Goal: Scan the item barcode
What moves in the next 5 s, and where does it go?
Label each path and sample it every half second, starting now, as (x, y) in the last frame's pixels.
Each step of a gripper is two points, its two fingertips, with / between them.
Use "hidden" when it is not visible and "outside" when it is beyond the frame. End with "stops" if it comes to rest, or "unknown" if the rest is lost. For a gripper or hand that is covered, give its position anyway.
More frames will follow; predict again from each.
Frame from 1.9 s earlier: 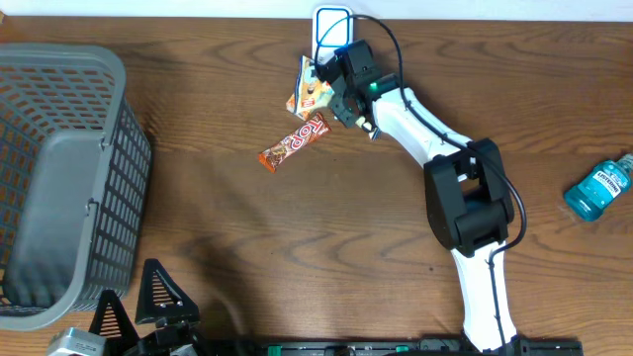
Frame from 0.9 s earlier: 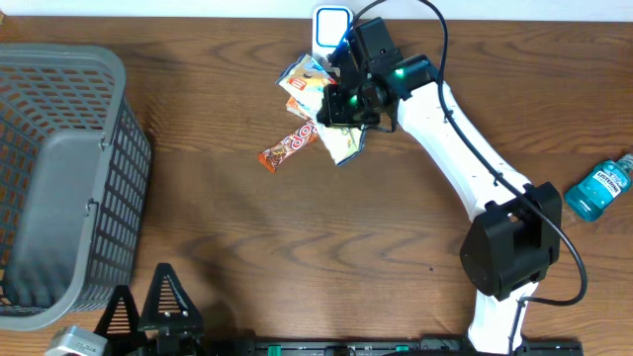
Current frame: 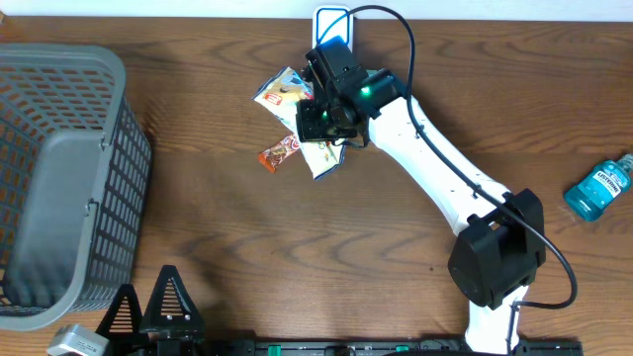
yellow snack bag: (303, 122) (298, 117) (294, 113) (286, 88) (284, 42) (331, 20) (318, 22) (418, 63) (518, 104) (581, 136) (581, 144)
robot's left gripper: (129, 283)/(169, 265) (129, 283)/(169, 265) (129, 283)/(169, 265) (129, 283)/(169, 265) (129, 283)/(169, 265) (128, 273)/(166, 253) (122, 274)/(159, 250) (124, 274)/(157, 250) (140, 275)/(164, 253) stops
robot's right gripper: (303, 129)/(304, 129) (294, 133)/(295, 133) (298, 135)/(299, 135) (289, 94)/(290, 93) (293, 50)/(294, 50) (319, 5)/(320, 5) (308, 15)/(309, 15) (407, 8)/(408, 8) (579, 87)/(580, 87) (580, 136)/(616, 149) (520, 65)/(562, 90)

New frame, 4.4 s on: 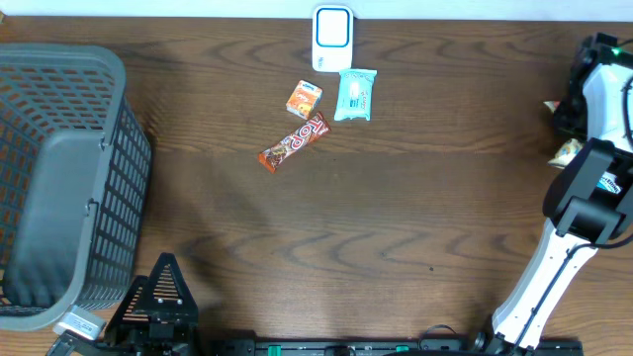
light blue wipes packet: (355, 95) (355, 95) (355, 95) (356, 96) (360, 100) (368, 118) (374, 133) (376, 133) (376, 135) (343, 144) (321, 159)
robot's right gripper: (582, 139)/(596, 143) (555, 84)/(601, 109) (370, 58)/(412, 66) (333, 82)/(374, 86) (352, 97)/(376, 100) (364, 130)/(385, 130) (359, 124)/(392, 123) (359, 132)/(378, 129) (375, 134)/(375, 134) (325, 147)/(325, 147) (317, 167)/(317, 167)

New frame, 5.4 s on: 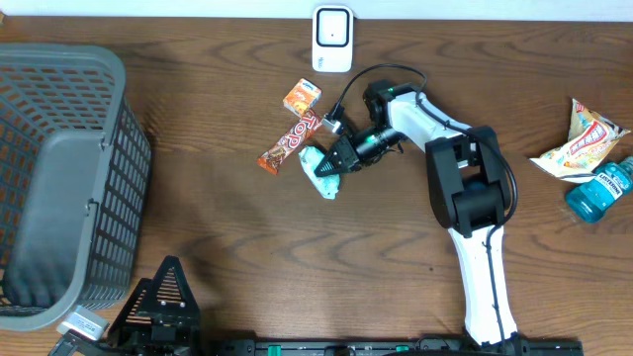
light blue wipes packet: (319, 172) (330, 165) (329, 166) (328, 166) (330, 165) (331, 166) (331, 167) (330, 163) (329, 160) (331, 166) (333, 171)
red candy bar: (291, 141) (291, 141) (291, 141) (291, 141) (291, 141) (291, 141) (291, 141) (289, 140) (287, 139) (283, 136) (278, 133)
robot's right gripper: (318, 172)/(319, 172) (337, 154)/(345, 156) (334, 159)/(344, 163) (341, 152)/(342, 152) (333, 156)/(333, 156) (350, 163)/(350, 163) (321, 156)/(367, 159) (329, 175)/(360, 206) (319, 150)/(341, 182) (323, 148)/(341, 168) (324, 154)/(324, 154)

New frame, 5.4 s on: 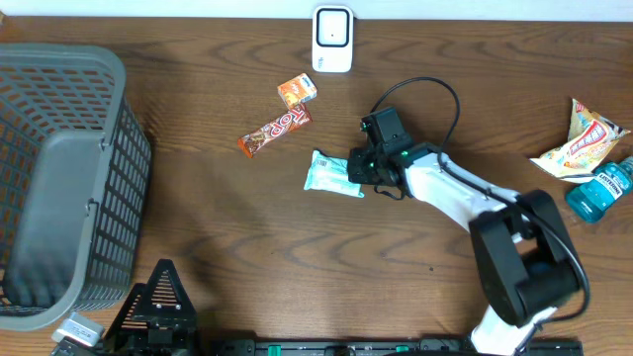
light blue wipes packet: (335, 175) (335, 175) (333, 176) (326, 180) (327, 181) (337, 180) (323, 183) (324, 176) (329, 142) (357, 72) (365, 36)
robot's left gripper: (142, 283)/(166, 260) (142, 283)/(166, 260) (142, 283)/(165, 261) (142, 283)/(166, 261) (141, 284)/(165, 263) (140, 285)/(165, 264) (135, 287)/(160, 264) (132, 287)/(157, 264) stops
robot's right gripper: (349, 167)/(359, 168) (338, 172)/(377, 172) (328, 181)/(362, 166) (332, 201)/(351, 181) (335, 193)/(335, 193) (350, 194)/(350, 194) (341, 187)/(341, 187) (338, 192)/(338, 192) (348, 141)/(348, 140) (375, 71)/(376, 71) (378, 28)/(378, 28)

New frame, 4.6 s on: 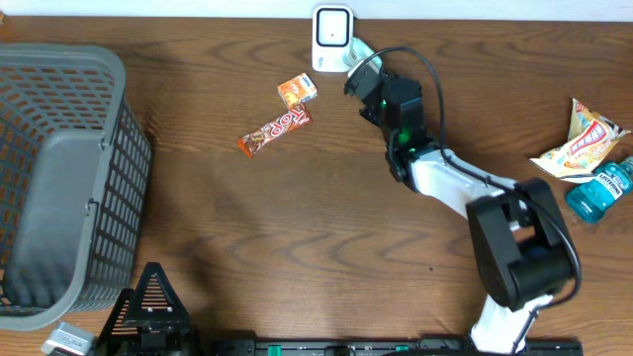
light blue wipes packet: (363, 58) (364, 29) (358, 23) (374, 32) (461, 61) (543, 99) (550, 108) stops
robot's right gripper: (379, 71)/(379, 71) (377, 19)/(377, 18) (362, 31)/(362, 31) (367, 26)/(366, 26) (491, 59)/(491, 59) (577, 117)/(579, 116) (518, 89)/(563, 70) (326, 99)/(360, 71) (269, 95)/(297, 73) (282, 89)/(302, 77) (291, 95)/(300, 90)

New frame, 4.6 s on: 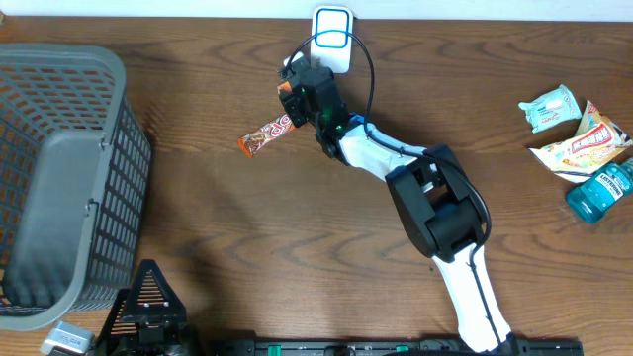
small orange box: (297, 90) (304, 95) (311, 101) (307, 94) (307, 94) hidden hidden hidden (371, 174) stops
red candy bar: (275, 131) (276, 131) (277, 132) (277, 132) (277, 132) (284, 132) (289, 135) stops
robot's right gripper: (284, 90)/(301, 79) (293, 96)/(300, 91) (321, 113)/(322, 113) (318, 93)/(342, 85) (287, 96)/(321, 79) (297, 97)/(305, 92) (328, 110)/(329, 110) (367, 154)/(367, 154) (345, 150)/(384, 170) (370, 145)/(405, 158) (402, 161)/(431, 179)

